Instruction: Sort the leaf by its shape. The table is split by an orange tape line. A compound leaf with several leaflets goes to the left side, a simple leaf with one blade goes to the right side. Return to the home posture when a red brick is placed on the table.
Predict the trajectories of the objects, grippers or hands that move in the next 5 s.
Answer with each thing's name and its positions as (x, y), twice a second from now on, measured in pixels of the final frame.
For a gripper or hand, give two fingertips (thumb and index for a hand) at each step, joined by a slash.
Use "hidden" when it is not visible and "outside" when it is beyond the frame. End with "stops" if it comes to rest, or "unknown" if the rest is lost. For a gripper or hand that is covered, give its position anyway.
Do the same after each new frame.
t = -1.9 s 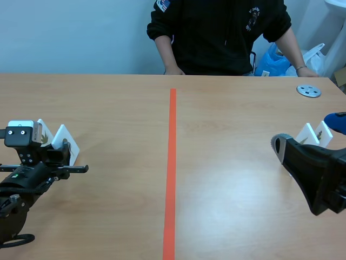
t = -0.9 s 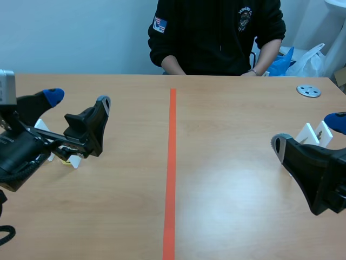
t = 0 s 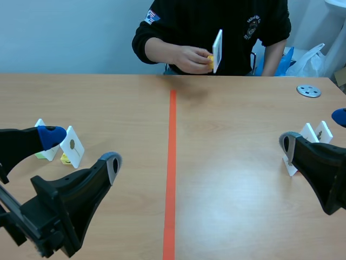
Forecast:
white card with fern leaf on yellow brick: (216, 53) (167, 152) (169, 164) (169, 164) (169, 164) (169, 164) (168, 164) (167, 165) (187, 166) (220, 167) (252, 168)
hand on the left: (211, 55)/(211, 61) (172, 145)/(154, 163) (172, 153)/(155, 169) (175, 108)/(165, 118) (178, 73)/(172, 78) (176, 74)/(171, 78) (175, 74)/(170, 79) (178, 73)/(173, 79) stops
robot's right gripper: (286, 142)/(333, 120) (286, 142)/(333, 120) (286, 142)/(333, 120) (286, 146)/(332, 123) (256, 153)/(298, 128) (195, 181)/(228, 154) (151, 180)/(182, 154) (153, 185)/(170, 169) (160, 178)/(162, 176) (184, 135)/(186, 132) (236, 160)/(239, 158)

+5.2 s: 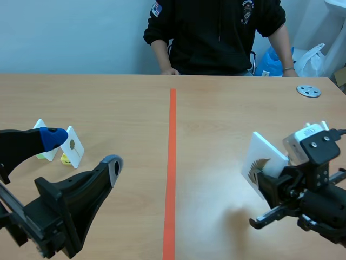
white card with fern leaf on yellow brick: (265, 168) (320, 173) (318, 175) (311, 174) (312, 178) (313, 182) stops
red and green toy brick flower: hidden hidden hidden hidden hidden hidden hidden (219, 51) (172, 153) (169, 167) (169, 167)
hand on the left: (180, 74)/(174, 80) (180, 74)/(174, 80) (180, 74)/(174, 80) (180, 74)/(174, 80) outside outside outside (218, 47)/(225, 57) (182, 141)/(157, 157) (180, 155)/(151, 171) (181, 115)/(158, 125)
hand on the right: outside outside outside outside outside outside (221, 75)/(225, 80) (261, 48)/(249, 64) (276, 77)/(285, 87) (275, 78)/(283, 87) (275, 78)/(283, 87)
robot's left gripper: (62, 136)/(111, 156) (61, 131)/(110, 151) (61, 131)/(110, 151) (61, 131)/(110, 151) (61, 131)/(110, 151) (61, 131)/(110, 151) (61, 131)/(110, 151) (62, 115)/(112, 139) stops
robot's right gripper: (259, 176)/(262, 174) (312, 187)/(315, 186) (306, 179)/(309, 178) (303, 179)/(307, 179) (291, 171)/(326, 169) (289, 136)/(342, 132) (267, 132)/(318, 113) (251, 140)/(298, 113) stops

